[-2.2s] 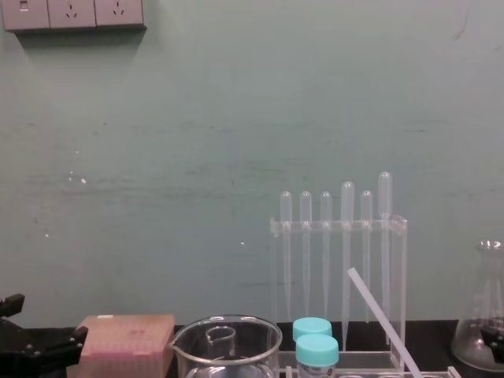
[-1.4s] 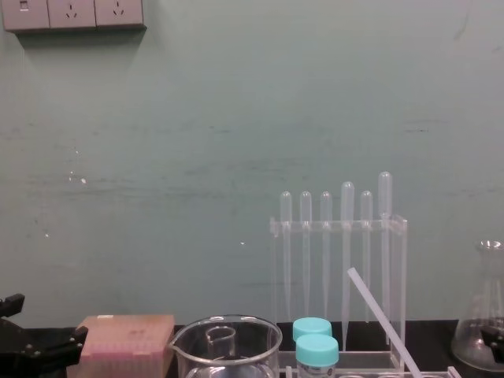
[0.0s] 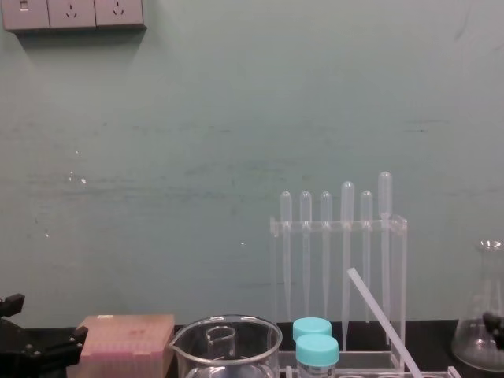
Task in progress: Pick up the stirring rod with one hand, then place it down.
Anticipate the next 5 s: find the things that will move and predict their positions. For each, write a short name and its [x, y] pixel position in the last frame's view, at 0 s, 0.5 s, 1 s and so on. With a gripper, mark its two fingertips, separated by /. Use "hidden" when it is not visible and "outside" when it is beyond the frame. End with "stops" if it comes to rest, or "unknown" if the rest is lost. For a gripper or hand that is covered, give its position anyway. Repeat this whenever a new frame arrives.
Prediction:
white stirring rod: [401, 348] [401, 348] [401, 348] [401, 348] [401, 348] [401, 348] [401, 348] [401, 347] [403, 345] [406, 339] [404, 303]
right gripper: [487, 320]/[502, 290] [453, 279]/[476, 244] [401, 262]/[438, 219] [366, 269]/[411, 223] [357, 312]/[398, 269] [353, 338]/[391, 296] [356, 338]/[392, 297] [361, 332]/[387, 301] [370, 321]/[382, 308] [377, 313]/[385, 305] [375, 266]/[385, 260]

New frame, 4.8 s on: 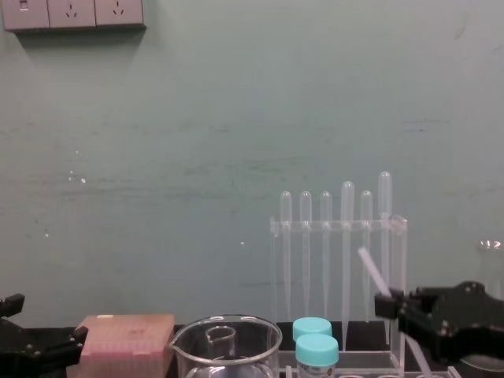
white stirring rod: [409, 332] [397, 260] [413, 254] [428, 249] [438, 245] stops
right gripper: [378, 304]/[387, 297] [369, 208]/[382, 205] [386, 205]/[399, 201] [403, 202]/[415, 196] [413, 200]/[425, 193] stops

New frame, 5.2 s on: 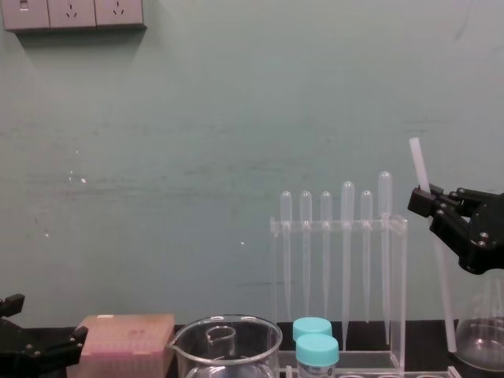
white stirring rod: [437, 245] [437, 245] [437, 245] [437, 245] [437, 245] [442, 243] [435, 258] [420, 284] [411, 309] [403, 333] [402, 339]
right gripper: [412, 199]/[424, 193] [412, 199]/[424, 193] [412, 199]/[424, 193] [412, 199]/[424, 193] [412, 199]/[424, 193] [416, 196]/[428, 190] [408, 214]/[420, 208] [392, 247]/[404, 241] [384, 277]/[395, 270] [376, 307]/[386, 299] [375, 315]/[384, 307]

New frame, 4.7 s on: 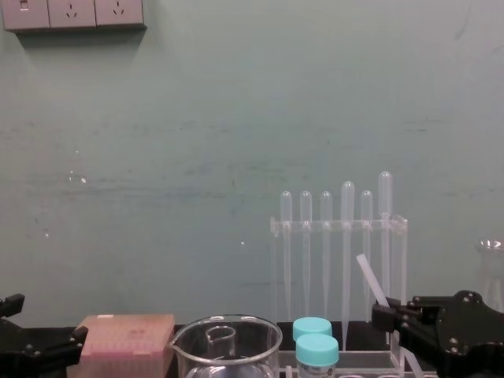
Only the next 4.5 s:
right gripper: [375, 316]/[384, 308] [375, 314]/[384, 306] [365, 321]/[380, 295] [358, 327]/[385, 287] [343, 258]/[376, 214] [394, 212]/[437, 177] [444, 278]/[490, 254] [452, 293]/[499, 270] stops

